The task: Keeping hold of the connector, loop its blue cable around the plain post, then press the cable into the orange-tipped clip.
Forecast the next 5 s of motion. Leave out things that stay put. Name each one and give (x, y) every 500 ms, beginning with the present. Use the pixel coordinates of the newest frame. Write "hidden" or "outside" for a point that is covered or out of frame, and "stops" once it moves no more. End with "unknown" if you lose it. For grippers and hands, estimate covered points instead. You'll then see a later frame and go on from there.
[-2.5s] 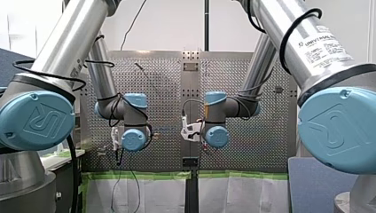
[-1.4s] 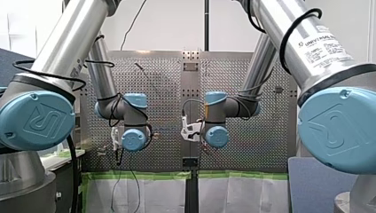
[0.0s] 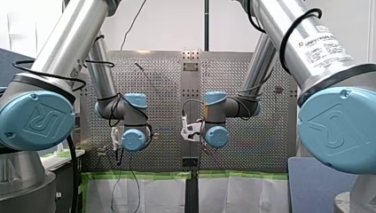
blue cable with connector: (135, 156) (135, 156) (135, 156) (135, 156) (135, 157) (135, 156) (135, 154) (136, 149) (137, 139) (136, 129) (134, 118)
robot's left gripper: (148, 130) (148, 130) (148, 130) (148, 130) (149, 129) (149, 129) (149, 128) (150, 113) (146, 95) (142, 77) (137, 60)
robot's right gripper: (202, 126) (202, 126) (202, 126) (201, 131) (202, 144) (203, 148) (206, 147) (203, 129) (200, 105) (198, 79) (199, 48)

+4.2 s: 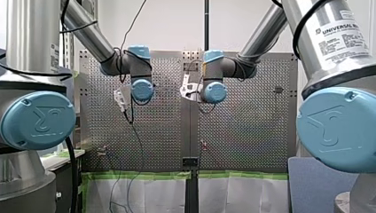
blue cable with connector: (137, 135) (135, 124) (132, 115) (127, 108) (123, 105) (120, 102) (120, 102) (122, 106) (123, 111) (125, 116) (129, 119)
robot's left gripper: (145, 88) (140, 68) (135, 57) (131, 54) (125, 55) (117, 65) (117, 71) (121, 81) (125, 89) (128, 89) (128, 90)
robot's right gripper: (199, 95) (198, 66) (198, 44) (193, 45) (191, 38) (189, 42) (187, 53) (189, 68) (188, 95) (185, 128) (188, 147)

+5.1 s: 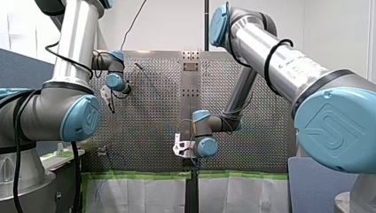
blue cable with connector: (129, 120) (133, 122) (137, 122) (142, 124) (142, 122) (143, 121) (143, 118) stops
robot's right gripper: (190, 151) (200, 169) (214, 186) (224, 204) (226, 192) (230, 184) (233, 163) (234, 145) (233, 136) (235, 147) (234, 151)

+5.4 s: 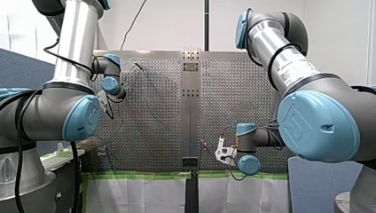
robot's left gripper: (122, 95) (120, 97) (121, 95) (122, 95) (122, 92) (123, 90) (123, 67) (126, 52) (135, 56) (137, 52) (137, 43)

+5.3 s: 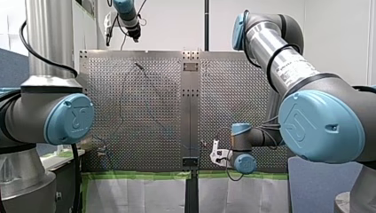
robot's left gripper: (137, 36) (138, 47) (136, 49) (134, 50) (128, 49) (128, 48) (135, 50) (146, 65) (157, 80) (158, 75) (156, 72)

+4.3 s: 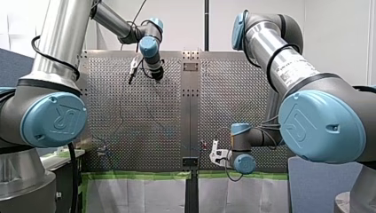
robot's left gripper: (160, 78) (156, 72) (156, 79) (152, 83) (147, 89) (145, 94) (146, 109) (151, 121) (154, 123) (159, 131) (165, 145)

